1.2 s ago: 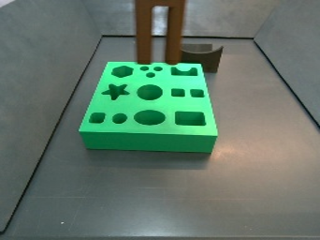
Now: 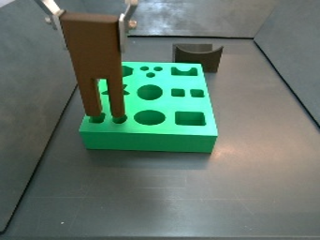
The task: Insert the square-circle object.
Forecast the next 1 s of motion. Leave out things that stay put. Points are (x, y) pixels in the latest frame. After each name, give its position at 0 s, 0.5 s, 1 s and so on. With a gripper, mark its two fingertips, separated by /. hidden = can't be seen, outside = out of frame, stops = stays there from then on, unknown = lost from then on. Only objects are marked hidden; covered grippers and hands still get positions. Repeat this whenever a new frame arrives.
brown two-pronged peg: (97, 61) (101, 71) (101, 74)
robot gripper: (66, 49)/(123, 52) (73, 57)/(128, 61) (74, 61)/(127, 64)

